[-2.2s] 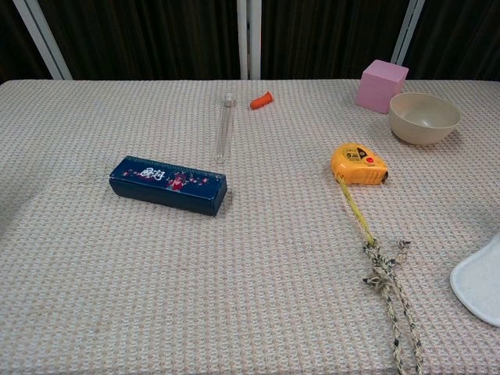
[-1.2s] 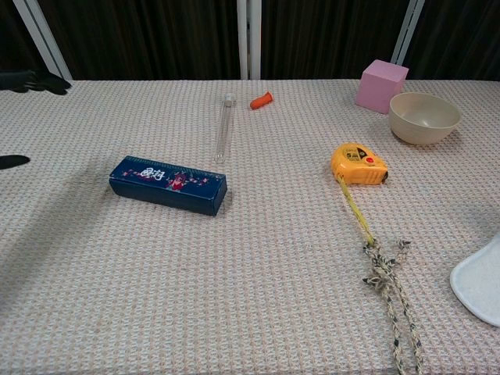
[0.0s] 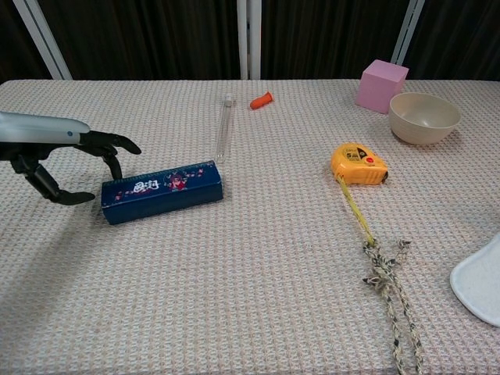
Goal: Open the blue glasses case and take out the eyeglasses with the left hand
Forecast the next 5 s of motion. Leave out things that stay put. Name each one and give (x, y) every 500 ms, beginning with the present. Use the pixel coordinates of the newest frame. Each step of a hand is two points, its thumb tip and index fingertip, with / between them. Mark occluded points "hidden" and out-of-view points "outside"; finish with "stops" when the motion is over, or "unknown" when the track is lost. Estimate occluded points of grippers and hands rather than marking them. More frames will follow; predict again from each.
blue glasses case: (162, 192) (162, 192) (162, 192) (162, 192) (162, 192) (162, 191) (164, 190) (166, 190) (162, 184) (160, 179) (160, 178)
left robot hand: (95, 196)/(119, 180) (108, 205)/(136, 166) (126, 207)/(149, 166) (136, 205)/(154, 172) (135, 203)/(151, 173) (134, 201)/(146, 174) (135, 197)/(142, 173) (139, 188)/(141, 171) (137, 177)/(135, 166) (123, 154)/(127, 122) (129, 117)/(137, 52)

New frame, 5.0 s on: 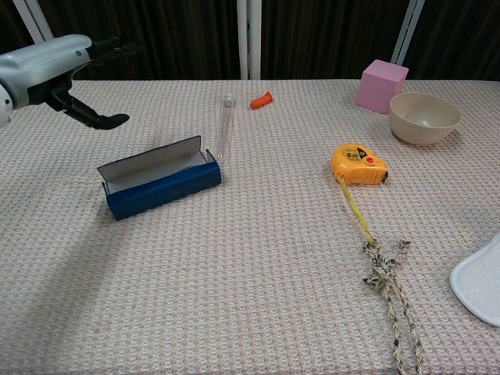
blue glasses case: (160, 178) (160, 178) (160, 178) (159, 175) (150, 169) (130, 167) (125, 163) (118, 164) (103, 172) (85, 183) (74, 202)
thin-framed eyeglasses: hidden hidden hidden hidden hidden (147, 162) (148, 158) (142, 156) (123, 157) (98, 165) (70, 184)
left robot hand: (129, 117)/(137, 52) (143, 191)/(178, 155) (174, 211)/(210, 177) (182, 208)/(213, 176) (180, 198)/(206, 168) (171, 174)/(188, 151) (174, 153)/(182, 138) (161, 142)/(171, 137) (132, 139)/(137, 136) (102, 140)/(98, 141) (70, 156)/(61, 154)

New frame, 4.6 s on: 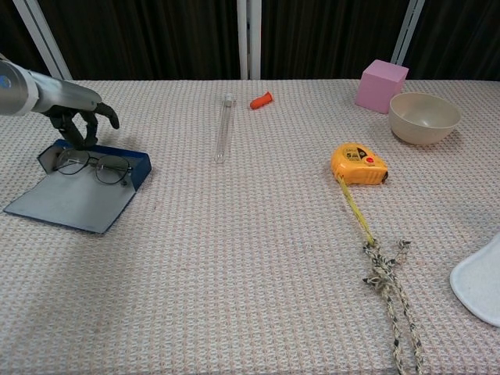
blue glasses case: (81, 186) (72, 205) (76, 212) (76, 212) (76, 212) (76, 212) (76, 212) (77, 210) (83, 204) (92, 194) (95, 185)
thin-framed eyeglasses: (93, 167) (65, 188) (65, 195) (65, 195) (65, 195) (65, 195) (65, 195) (65, 194) (69, 189) (77, 178) (89, 176)
left robot hand: (96, 141)/(91, 142) (63, 159)/(53, 157) (66, 168)/(55, 164) (69, 160)/(45, 151) (61, 167)/(41, 160) (57, 174)/(39, 170) (62, 178)/(48, 174) (65, 178)/(55, 173) (69, 174)/(58, 169) (77, 163)/(65, 158) (84, 154)/(72, 146)

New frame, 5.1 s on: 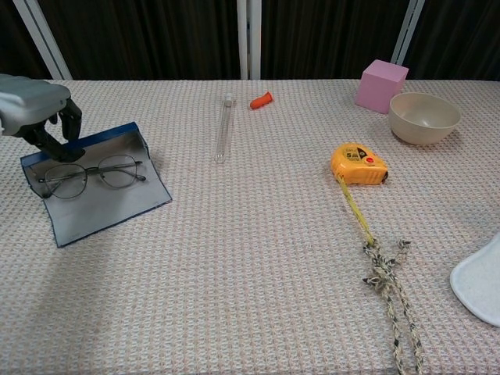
blue glasses case: (95, 183) (91, 174) (80, 178) stops
thin-framed eyeglasses: (92, 177) (95, 196) (69, 198) (66, 196) (66, 196) (66, 196) (66, 199) (67, 202) (70, 217) (79, 249) (112, 240)
left robot hand: (85, 152)/(73, 143) (82, 142)/(74, 131) (75, 148)/(74, 120) (68, 158)/(82, 127) (58, 183)/(75, 155) (60, 200)/(74, 177) (67, 208)/(70, 194) (73, 205)/(63, 198) (77, 217)/(67, 208) (86, 247)/(75, 239) (87, 260)/(137, 190)

